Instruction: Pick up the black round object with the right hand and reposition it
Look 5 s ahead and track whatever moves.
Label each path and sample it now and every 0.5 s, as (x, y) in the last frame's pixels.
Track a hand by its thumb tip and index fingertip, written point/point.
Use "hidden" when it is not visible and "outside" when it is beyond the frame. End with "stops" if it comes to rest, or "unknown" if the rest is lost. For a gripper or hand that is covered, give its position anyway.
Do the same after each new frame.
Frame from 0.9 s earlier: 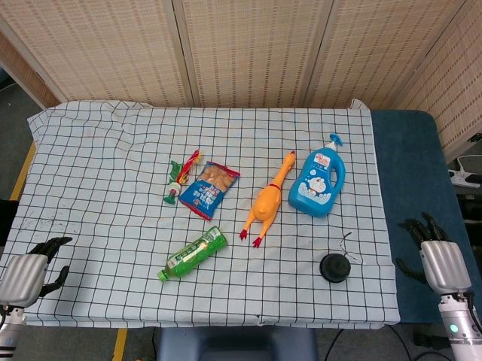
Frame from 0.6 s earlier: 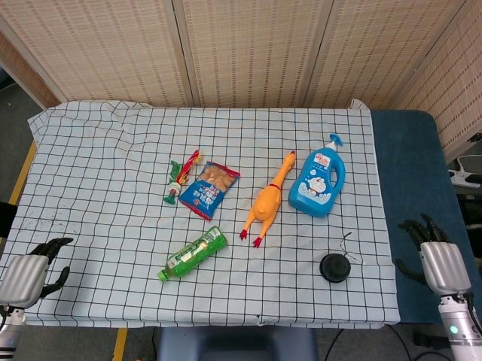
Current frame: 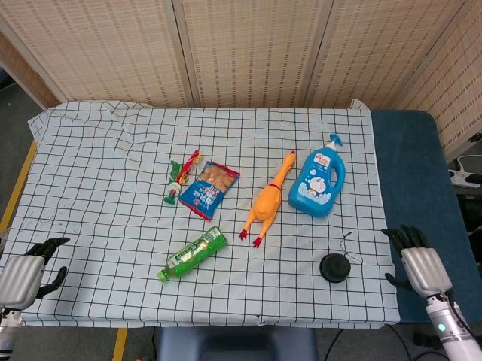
black round dice cup cover: (335, 268) (335, 268) (334, 268) (331, 266) (331, 266) (331, 266) (333, 266) (334, 262) (332, 256) (343, 246) (338, 248)
black round dice cup base: (334, 268) (334, 268) (333, 268) (331, 266) (331, 266) (331, 266) (332, 266) (334, 262) (331, 256) (341, 246) (336, 247)
right robot hand: (386, 274)/(381, 230) (359, 290)/(346, 248) (345, 286)/(331, 245) (337, 282)/(324, 244) (337, 282)/(324, 245) (338, 282)/(325, 248) (340, 281)/(329, 251) (340, 275)/(332, 247) (338, 270)/(328, 240) (350, 264)/(340, 229) (346, 266)/(334, 230)

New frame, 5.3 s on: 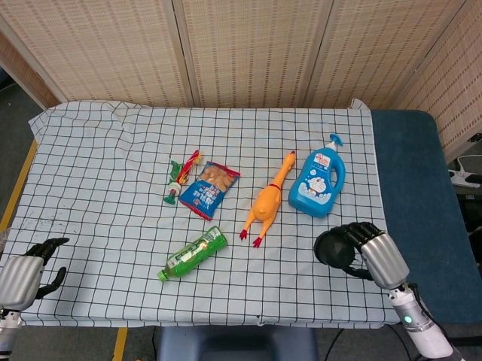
black round dice cup cover: (334, 249) (352, 239) (339, 239) (354, 223) (362, 223) (350, 239) (360, 243) (357, 249) (357, 248) (357, 247) (365, 242)
black round dice cup base: (332, 248) (351, 239) (338, 239) (352, 223) (360, 223) (348, 239) (359, 243) (357, 249) stops
right robot hand: (343, 268)/(331, 231) (357, 256)/(351, 223) (346, 256)/(338, 222) (360, 241)/(354, 206) (365, 240)/(362, 206) (353, 255)/(349, 222) (366, 255)/(364, 228) (372, 259)/(372, 242) (369, 259)/(365, 233) (363, 259)/(357, 229) (366, 256)/(362, 230)

